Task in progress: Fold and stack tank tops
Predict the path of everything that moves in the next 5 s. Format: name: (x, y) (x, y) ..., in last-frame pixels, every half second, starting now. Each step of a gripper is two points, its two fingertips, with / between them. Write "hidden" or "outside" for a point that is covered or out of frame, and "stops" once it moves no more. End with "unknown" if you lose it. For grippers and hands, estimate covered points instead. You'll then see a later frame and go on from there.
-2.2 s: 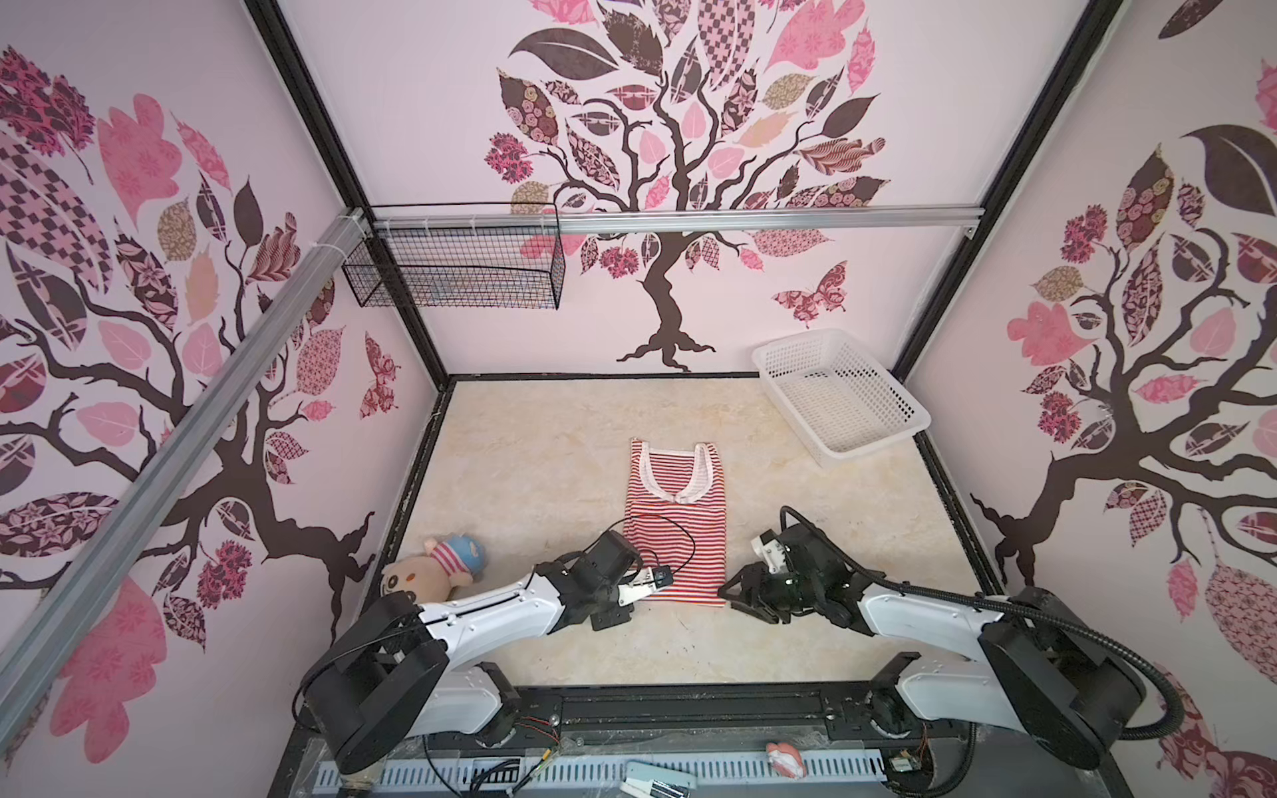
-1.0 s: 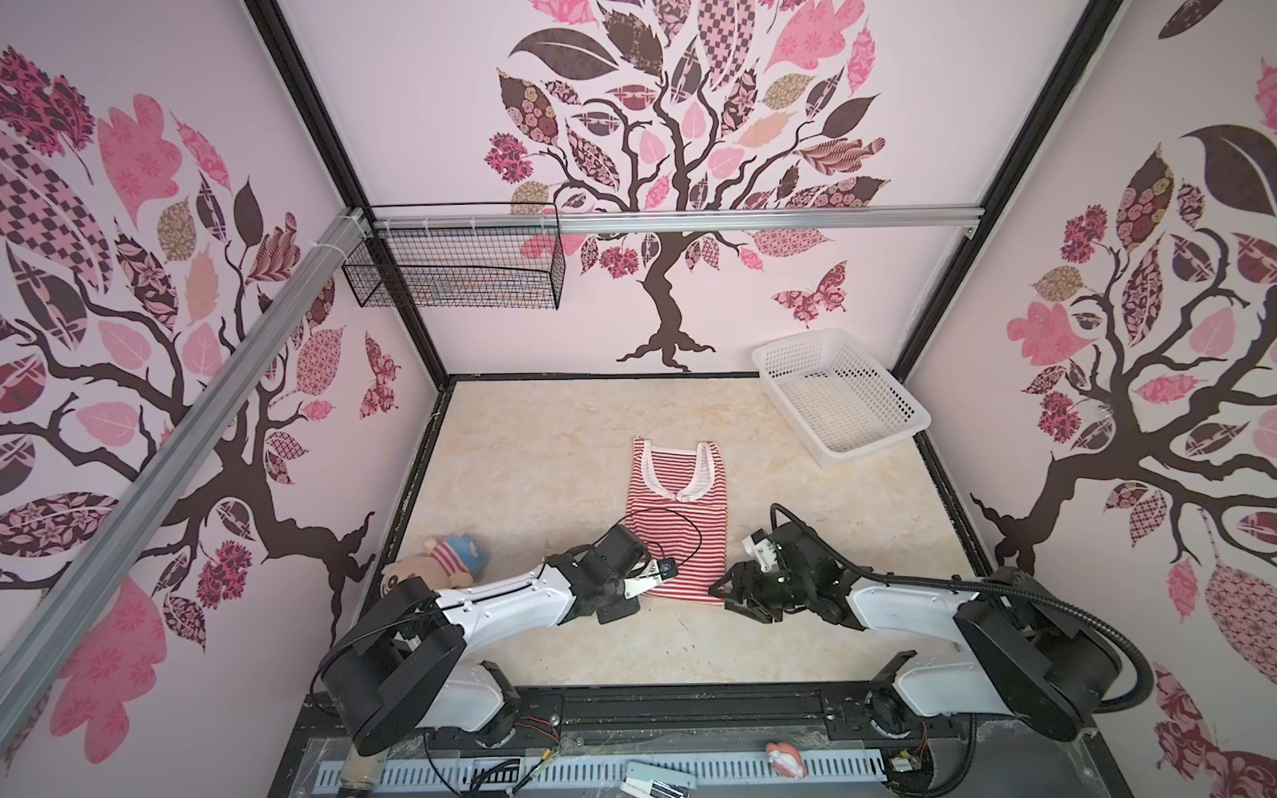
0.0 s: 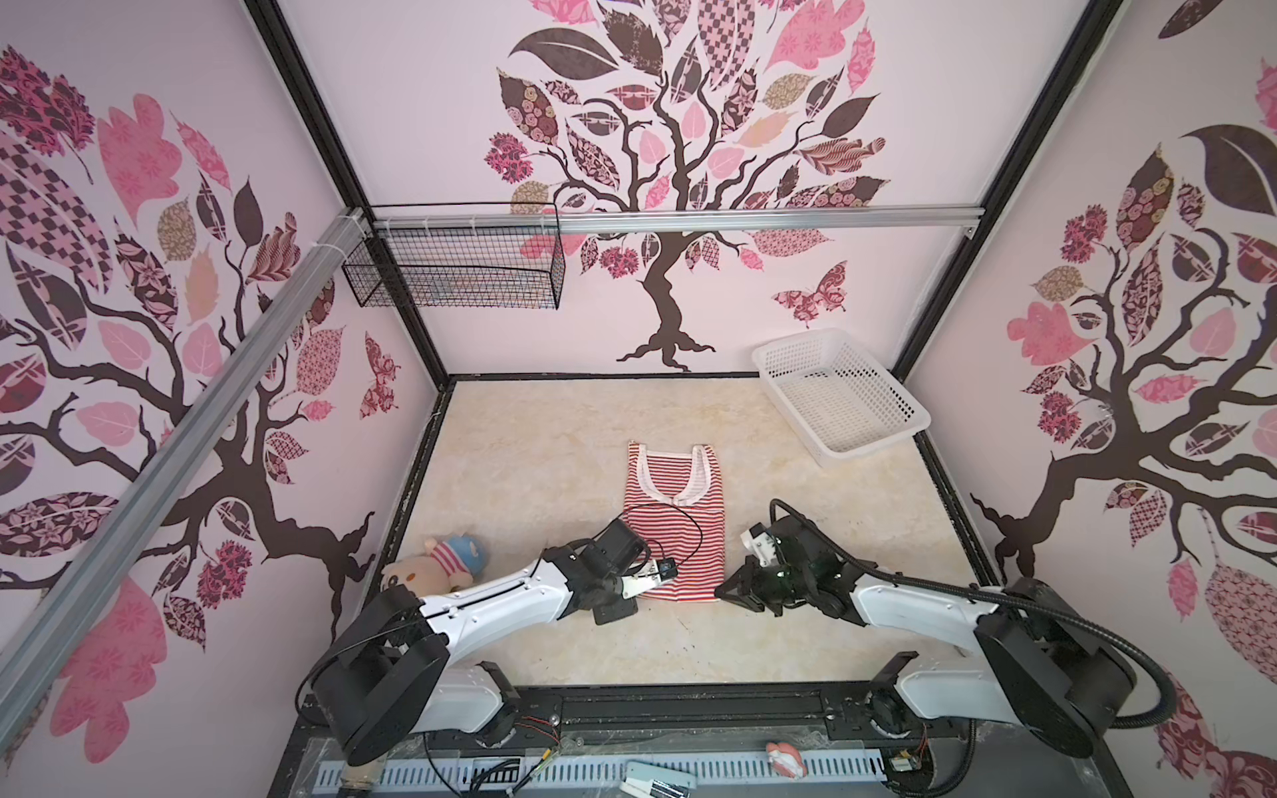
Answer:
red and white striped tank top: (672, 525) (674, 541) (672, 555) (673, 559) (675, 553) (676, 541) (671, 529) (664, 511) (663, 504) stops
robot's left gripper: (625, 592)/(626, 594) (628, 599)/(628, 601) (633, 598)/(633, 601) (629, 589)/(629, 591) (628, 559)/(629, 562) (626, 527)/(627, 529) (620, 512)/(621, 514) (609, 489)/(610, 490) (613, 474)/(615, 476) (609, 465)/(615, 470) (602, 445)/(612, 451)
robot's right gripper: (715, 595)/(716, 596) (728, 594)/(729, 594) (735, 581)/(736, 582) (722, 558)/(723, 559) (718, 526)/(718, 527) (709, 500)/(709, 501) (697, 482)/(698, 483) (687, 464)/(688, 465) (687, 457)/(688, 459) stops

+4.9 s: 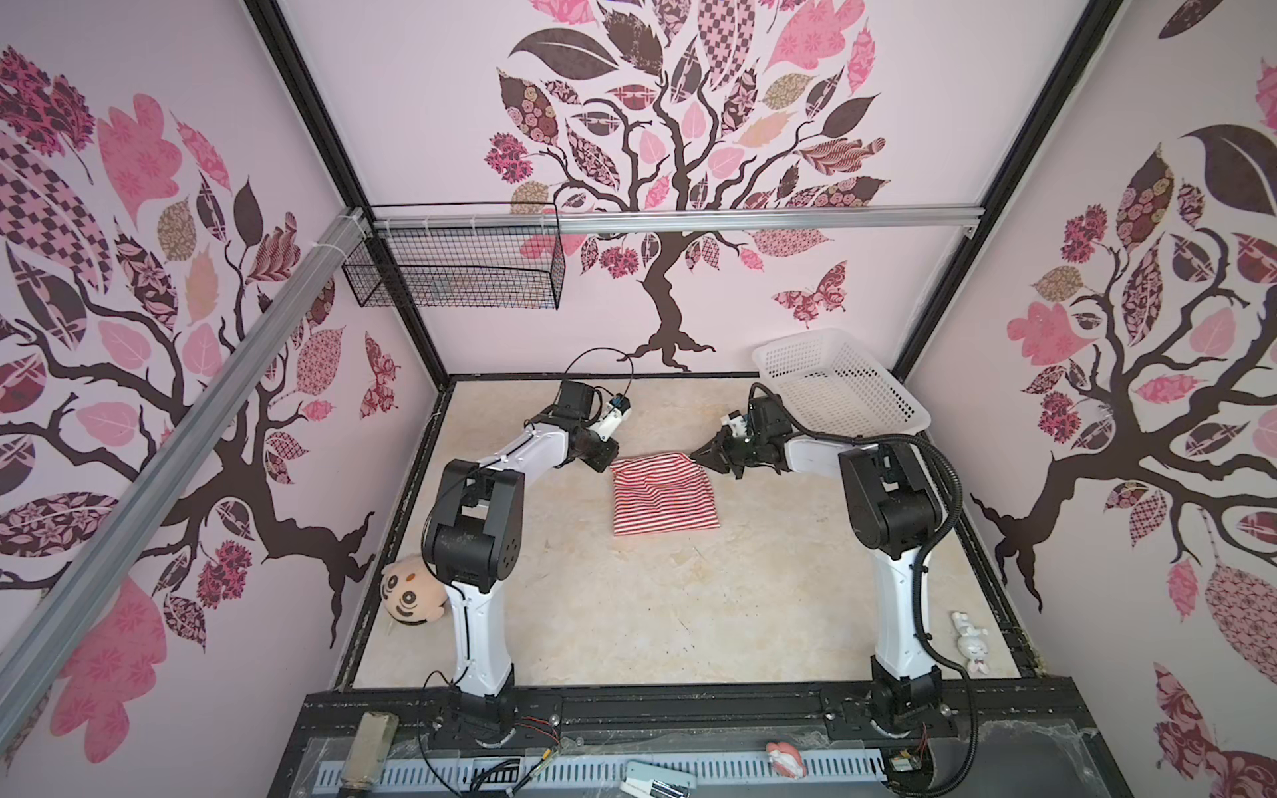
robot's left gripper: (604, 447)/(613, 454) (600, 443)/(610, 450) (607, 448)/(617, 455) (623, 462)/(633, 470) (620, 473)/(629, 480) (623, 449)/(632, 456) (627, 442)/(636, 448) (625, 440)/(634, 447) (619, 446)/(629, 454) (618, 491)/(628, 499) (613, 498)/(622, 505)
robot's right gripper: (691, 455)/(693, 459) (694, 458)/(696, 461) (699, 452)/(700, 454) (706, 452)/(710, 461) (699, 434)/(710, 448) (679, 458)/(685, 463) (691, 447)/(697, 452) (691, 442)/(701, 451) (688, 454)/(700, 464) (696, 480)/(708, 488) (704, 488)/(721, 498)

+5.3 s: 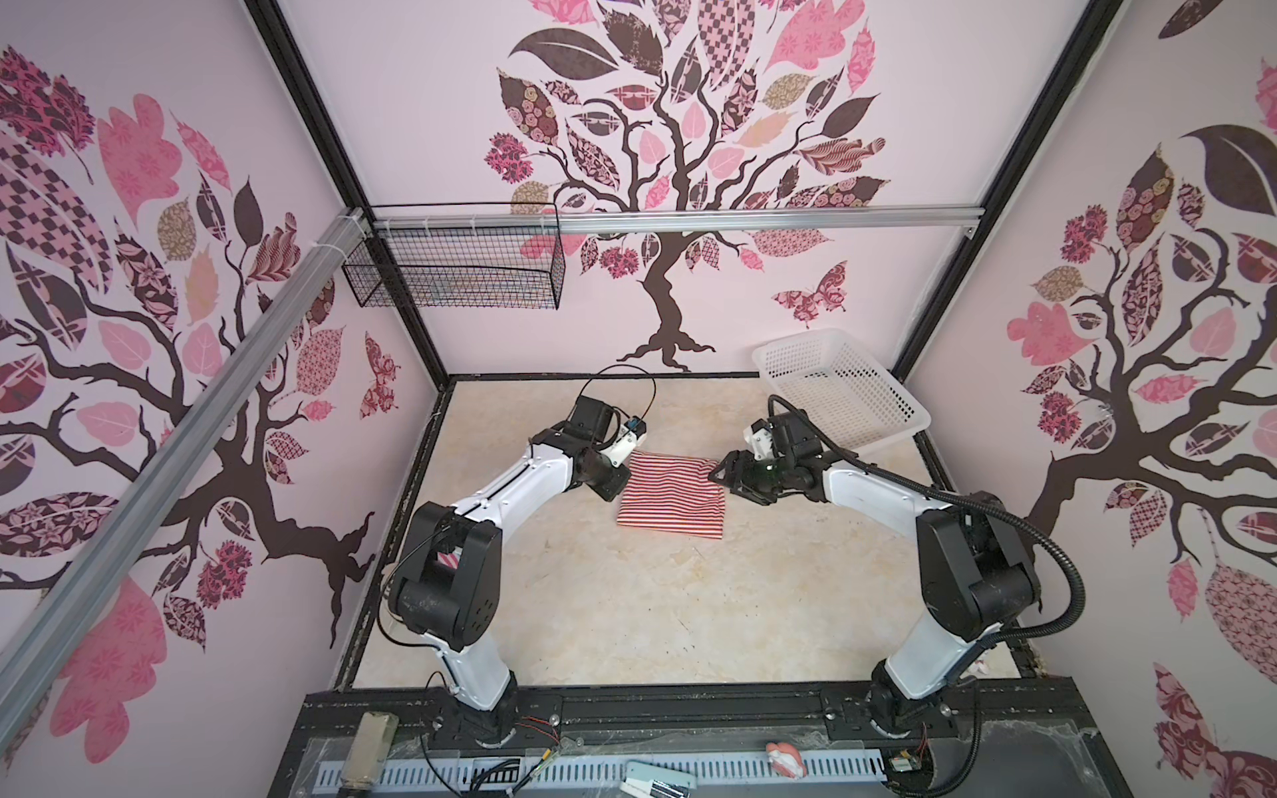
red and white striped tank top: (672, 495) (671, 496) (664, 495) (650, 495) (642, 495) (642, 495) (620, 490) (589, 483) (579, 481) stops
robot's left gripper: (614, 476)/(624, 484) (648, 493)/(657, 502) (630, 492)/(639, 499) (604, 496)/(615, 501) (587, 491)/(597, 497) (622, 481)/(632, 487) (598, 485)/(608, 490) (554, 481)/(564, 485) (552, 473)/(563, 476) (601, 483)/(611, 488) (601, 508)/(611, 513)
robot's right gripper: (709, 477)/(730, 490) (714, 501)/(737, 514) (710, 498)/(733, 512) (697, 484)/(719, 499) (678, 481)/(700, 495) (693, 490)/(717, 504) (702, 480)/(726, 494) (701, 481)/(726, 495) (703, 486)/(730, 501) (714, 501)/(741, 515) (720, 514)/(748, 528)

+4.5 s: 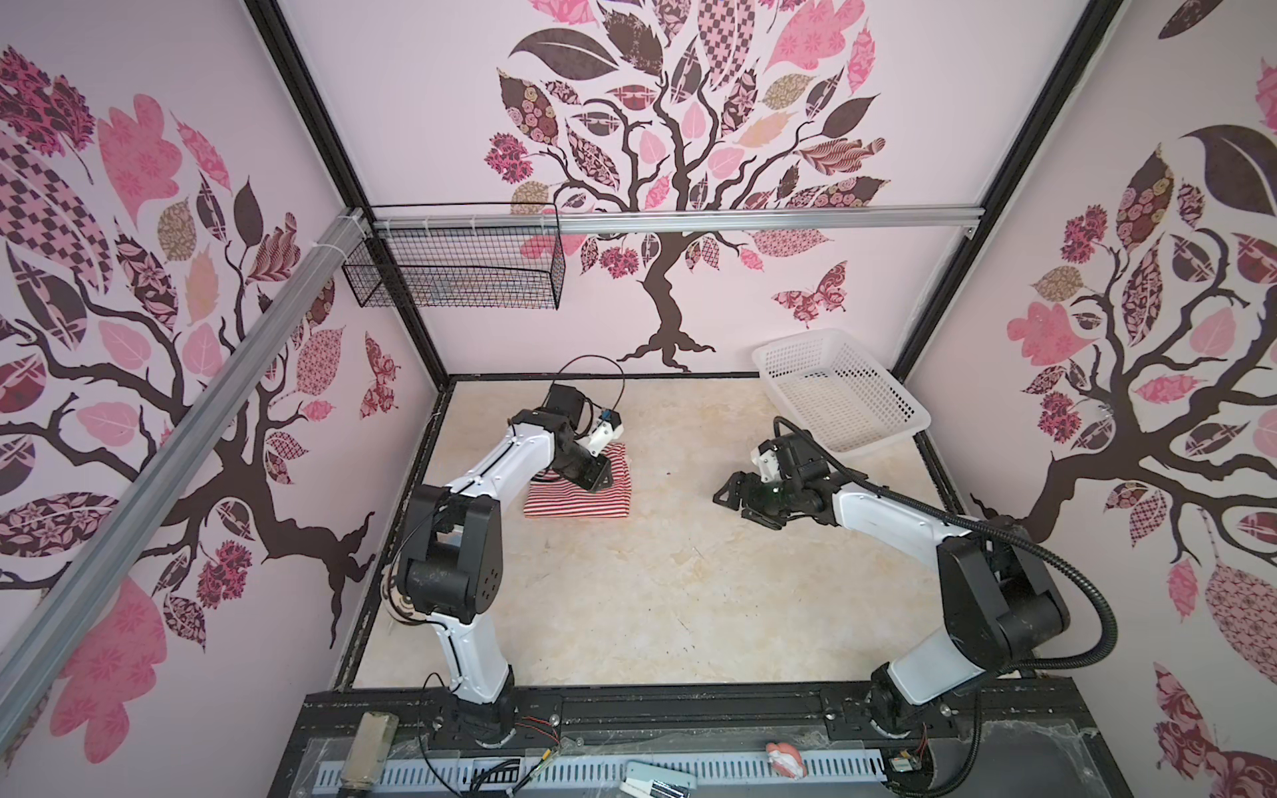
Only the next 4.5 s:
robot's left gripper: (598, 478)/(609, 483) (601, 508)/(611, 513) (591, 466)/(606, 473) (495, 472)/(546, 476) (486, 504)/(533, 501) (493, 488)/(538, 490) (504, 479)/(547, 482) stops
robot's right gripper: (713, 500)/(740, 514) (720, 514)/(748, 528) (725, 498)/(762, 510) (783, 463)/(827, 472) (799, 487)/(848, 490) (805, 490)/(853, 490) (803, 486)/(849, 484) stops

